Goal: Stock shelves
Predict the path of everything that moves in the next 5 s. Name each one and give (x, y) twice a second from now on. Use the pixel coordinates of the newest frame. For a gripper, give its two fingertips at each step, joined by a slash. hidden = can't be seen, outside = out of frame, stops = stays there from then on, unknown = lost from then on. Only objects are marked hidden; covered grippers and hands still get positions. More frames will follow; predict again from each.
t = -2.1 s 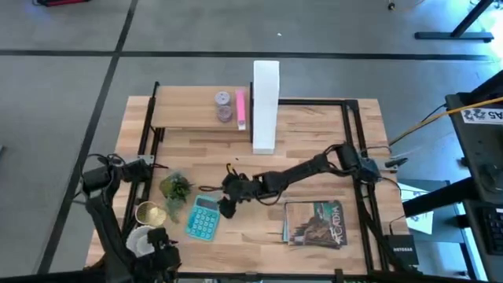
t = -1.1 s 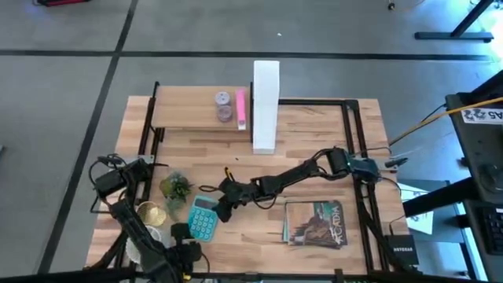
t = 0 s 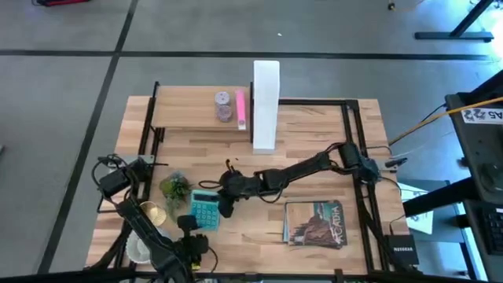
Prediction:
teal calculator: (205, 210) (222, 176) (229, 171) (235, 174) (226, 163) (226, 158) (230, 160) stops
left gripper: (198, 226)/(201, 228) (197, 222)/(201, 226) (198, 221)/(202, 225) (198, 222)/(203, 225) (198, 222)/(204, 225) (198, 222)/(204, 225) (199, 220)/(205, 223) (203, 206)/(207, 209) (210, 186)/(214, 188) (220, 174)/(224, 176) (226, 169)/(230, 170)
right gripper: (211, 196)/(211, 199) (230, 169)/(230, 173) (237, 163)/(238, 167) (241, 162)/(243, 166) (233, 161)/(235, 163) (230, 156)/(230, 160) (237, 152)/(230, 162) (245, 182)/(237, 202) (259, 198)/(253, 209) (264, 204)/(258, 212) (265, 205)/(260, 213)

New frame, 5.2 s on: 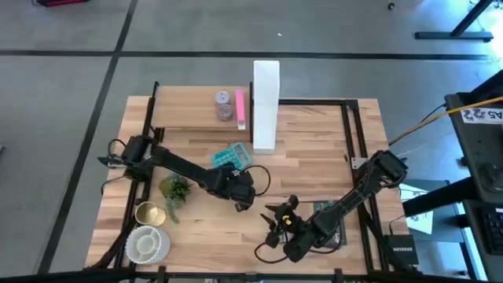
teal calculator: (230, 160) (230, 160) (232, 160) (230, 160) (230, 160) (232, 155) (233, 148) stops
left gripper: (229, 167)/(233, 168) (225, 171)/(229, 173) (228, 162)/(232, 163) (232, 159)/(236, 160) (216, 174)/(220, 175) (220, 167)/(224, 169) (225, 159)/(229, 161) (226, 169)/(230, 169) (189, 189)/(196, 194) (165, 196)/(177, 205) (153, 201)/(164, 210)

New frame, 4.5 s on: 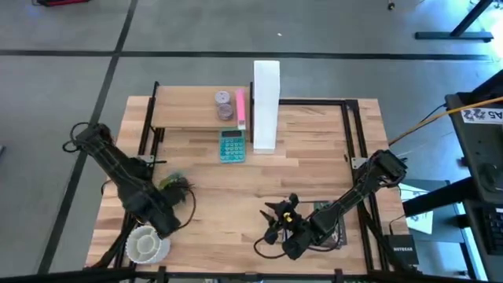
gold mesh pen cup: hidden (150, 214) hidden hidden hidden hidden (204, 118) hidden hidden hidden hidden
left gripper: (163, 197)/(176, 206) (152, 201)/(164, 210) (149, 203)/(158, 210) (152, 204)/(156, 208) (157, 184)/(161, 187) (184, 147)/(187, 148) (203, 116)/(207, 115) (204, 106)/(208, 107) (203, 105)/(208, 106) (202, 105)/(211, 105) (201, 102)/(215, 101)

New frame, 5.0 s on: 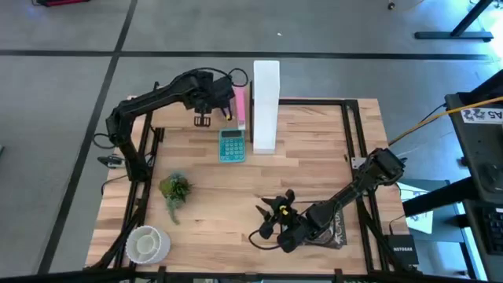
white round organizer: (148, 244) (148, 244) (148, 244) (148, 244) (149, 245) (153, 245) (157, 246) (169, 226) (189, 201) (192, 163) (184, 112)
left gripper: (201, 102)/(215, 101) (200, 101)/(216, 98) (180, 153)/(194, 156) (159, 206)/(172, 214) (147, 238)/(159, 248) (150, 241)/(158, 248) (152, 243)/(157, 248) (164, 227)/(168, 230) (182, 202)/(186, 205) (186, 164)/(190, 165) (181, 114)/(183, 111)

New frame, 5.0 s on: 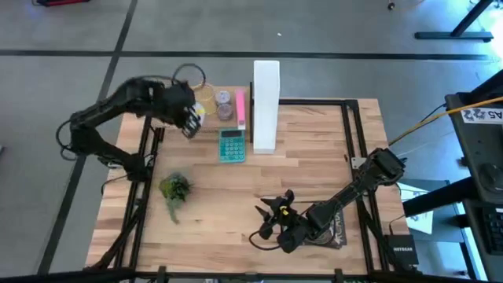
white round organizer: (184, 112) (171, 97) (163, 98) stops
left gripper: (181, 114)/(183, 111) (170, 99)/(173, 96) (166, 98)/(169, 95) (163, 99)/(172, 93) (160, 96)/(173, 88) (145, 127)/(158, 124) (141, 166)/(155, 165) (157, 192)/(167, 197) (167, 187)/(174, 201) (172, 187)/(178, 200) (177, 187)/(181, 199)
right gripper: (260, 198)/(255, 206) (260, 198)/(255, 206) (259, 198)/(254, 205) (259, 197)/(253, 204) (259, 197)/(253, 204) (246, 202)/(243, 210) (238, 204)/(236, 213) (236, 201)/(234, 211) stops

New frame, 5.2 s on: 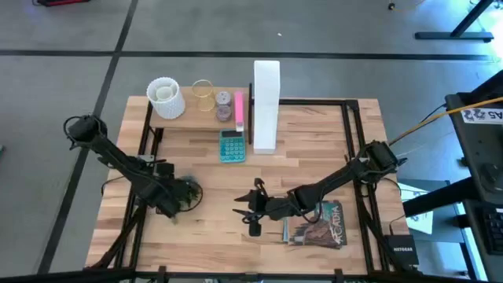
potted succulent plant: (183, 193) (208, 202) (220, 207) (222, 208) (221, 208) (221, 208) (220, 208) (219, 207) (209, 201) (202, 192) (196, 183)
left gripper: (179, 187)/(182, 199) (199, 192)/(201, 208) (199, 202)/(200, 219) (197, 207)/(200, 223) (199, 206)/(203, 221) (203, 205)/(207, 219) (208, 203)/(213, 218) (209, 201)/(214, 216) (201, 197)/(207, 212) (192, 190)/(200, 204) (186, 184)/(194, 197)
right gripper: (234, 200)/(233, 210) (239, 197)/(237, 210) (238, 198)/(237, 211) (235, 196)/(234, 209) (228, 198)/(229, 210) (223, 200)/(225, 211) (221, 200)/(223, 211) (219, 202)/(221, 212) (207, 199)/(209, 209) (203, 191)/(205, 200) (197, 182)/(199, 192)

